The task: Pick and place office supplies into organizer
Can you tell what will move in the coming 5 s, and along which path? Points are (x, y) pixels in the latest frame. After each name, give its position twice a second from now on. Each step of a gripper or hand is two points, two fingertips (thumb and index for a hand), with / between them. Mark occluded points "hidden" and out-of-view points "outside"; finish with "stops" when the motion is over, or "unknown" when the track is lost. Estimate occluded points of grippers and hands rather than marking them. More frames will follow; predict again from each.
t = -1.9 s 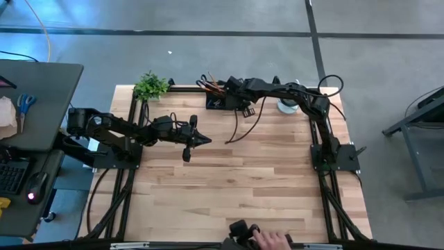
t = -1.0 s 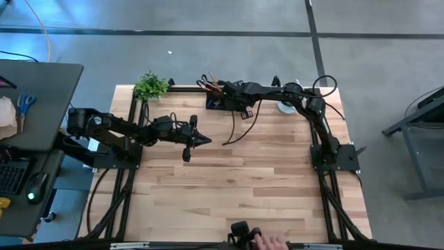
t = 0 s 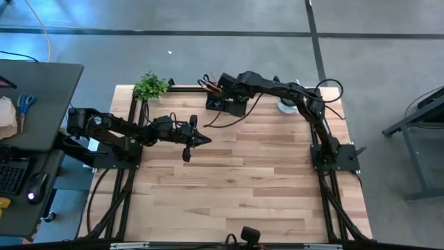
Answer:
hand on the right: outside (258, 249)/(264, 244) (257, 249)/(264, 243) (253, 249)/(259, 239) (248, 249)/(253, 238) (247, 248)/(252, 236) (247, 248)/(252, 237) (247, 248)/(250, 241) (242, 248)/(243, 238) (237, 247)/(238, 236) (236, 246)/(236, 234)
robot's right gripper: (239, 100)/(240, 100) (244, 103)/(244, 103) (243, 103)/(243, 103) (244, 104)/(244, 103) (236, 105)/(237, 102) (235, 102)/(236, 99) (234, 102)/(235, 101) (232, 106)/(233, 105) (218, 112)/(218, 112) (223, 109)/(223, 109) (220, 108)/(220, 108)

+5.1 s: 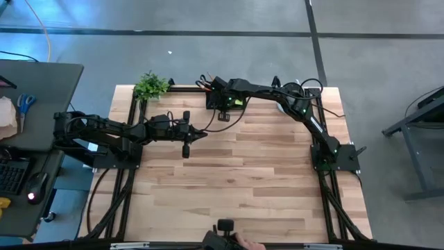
robot's left gripper: (208, 135)/(208, 135) (208, 134)/(208, 134) (208, 134)/(208, 135) (205, 138)/(205, 138) (189, 133)/(189, 133) (182, 127)/(182, 127) (180, 128)/(180, 128) (179, 138)/(179, 138) (175, 136)/(175, 136) stops
robot's right gripper: (220, 108)/(220, 108) (220, 106)/(220, 106) (222, 111)/(222, 111) (228, 111)/(228, 111) (251, 119)/(251, 118) (272, 122)/(272, 122) (275, 127)/(275, 127) (275, 134)/(275, 134) stops

